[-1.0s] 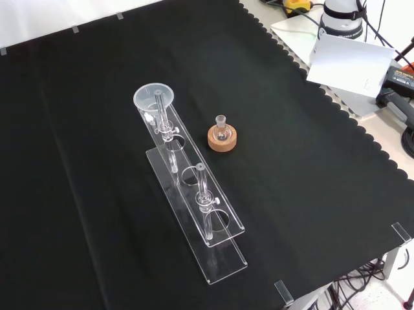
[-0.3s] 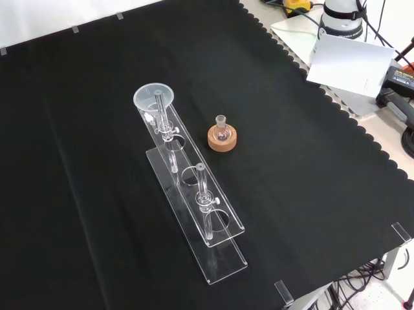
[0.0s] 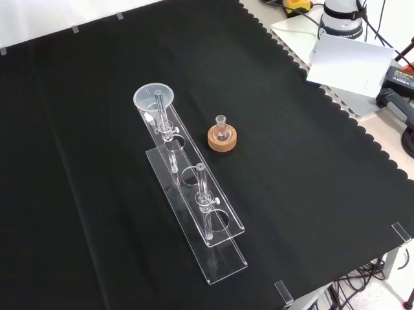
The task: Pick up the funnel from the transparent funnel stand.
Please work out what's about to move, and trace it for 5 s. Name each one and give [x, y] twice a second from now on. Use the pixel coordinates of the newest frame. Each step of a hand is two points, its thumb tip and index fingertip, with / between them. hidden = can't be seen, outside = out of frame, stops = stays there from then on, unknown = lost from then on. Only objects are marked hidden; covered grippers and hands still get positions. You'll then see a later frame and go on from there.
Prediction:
white five-fingered robot hand: outside outside outside outside outside [184, 64]/[124, 59] [186, 79]/[122, 76] [189, 94]/[120, 94] [193, 94]/[122, 99] [189, 99]/[120, 106] [187, 99]/[120, 106]

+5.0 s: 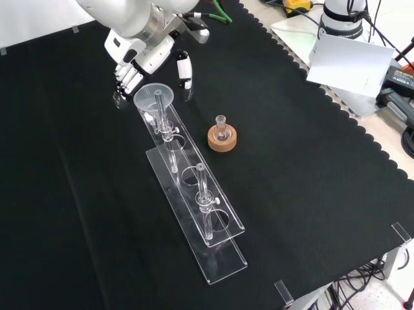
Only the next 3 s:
translucent plastic funnel: [154, 101] [154, 101] [154, 101] [154, 101] [154, 101] [157, 99] [164, 92]
white five-fingered robot hand: [187, 99]/[120, 106] [186, 99]/[120, 106] [183, 100]/[118, 107] [181, 102]/[119, 110] [181, 101]/[123, 111] [180, 103]/[132, 108] [188, 99]/[140, 99]

